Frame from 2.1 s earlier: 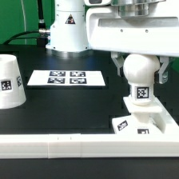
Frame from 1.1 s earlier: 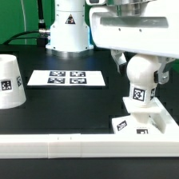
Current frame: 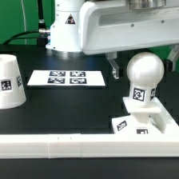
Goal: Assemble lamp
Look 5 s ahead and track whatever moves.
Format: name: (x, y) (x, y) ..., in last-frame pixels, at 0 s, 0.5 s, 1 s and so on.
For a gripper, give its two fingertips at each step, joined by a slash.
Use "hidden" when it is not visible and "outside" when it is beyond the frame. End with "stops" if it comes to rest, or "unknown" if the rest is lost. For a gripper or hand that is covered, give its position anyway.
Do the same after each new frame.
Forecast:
white lamp bulb: (145, 79) (145, 79) (145, 79) (145, 79) (145, 79) (144, 79) (143, 80) (140, 80) (142, 80) (143, 80) (143, 79)
white lamp base: (141, 120) (141, 120) (141, 120) (141, 120) (141, 120) (140, 120) (139, 120) (137, 120) (137, 121) (138, 121) (140, 120)
gripper: (123, 76)/(165, 70) (132, 76)/(162, 69) (136, 78)/(154, 68) (147, 79)/(145, 68) (152, 80)/(137, 68) (152, 80)/(131, 70) (149, 80)/(131, 70) (136, 79)/(134, 70) (132, 78)/(142, 71) (128, 77)/(148, 71) (126, 76)/(157, 72)

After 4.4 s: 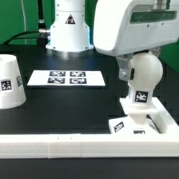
white lamp base: (137, 121) (139, 120) (141, 120) (142, 120) (142, 121) stops
gripper: (129, 77)/(147, 71) (126, 76)/(155, 72) (126, 74)/(162, 73) (127, 73)/(163, 75) (138, 73)/(168, 78) (151, 71)/(171, 78) (151, 70)/(176, 79) (148, 64)/outside (145, 63)/outside (119, 51)/(156, 50) (65, 55)/(99, 54)

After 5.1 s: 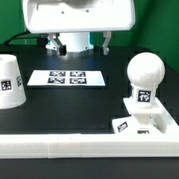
white lamp shade: (6, 82) (6, 82) (6, 82) (6, 82) (6, 82) (7, 82) (14, 82) (37, 78) (72, 58) (80, 54) (103, 32)
gripper: (64, 54)/(98, 54) (65, 55)/(99, 54) (35, 47)/(67, 45) (5, 49)/(38, 46) (5, 62)/(37, 59) (10, 67)/(37, 65) (26, 66)/(31, 66) (47, 64)/(49, 63) (90, 37)/(92, 37) (93, 36)/(95, 35) (112, 14)/(115, 14)

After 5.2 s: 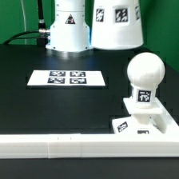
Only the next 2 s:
white lamp bulb: (145, 80) (145, 79) (141, 77) (137, 75) (129, 75)
white lamp base: (142, 121) (141, 120) (138, 118) (134, 116) (126, 116)
white lamp shade: (118, 16) (136, 28) (142, 49) (137, 67) (129, 76)
gripper: outside outside (162, 27)/(165, 27) (155, 49)/(157, 49) (149, 49)/(163, 47)

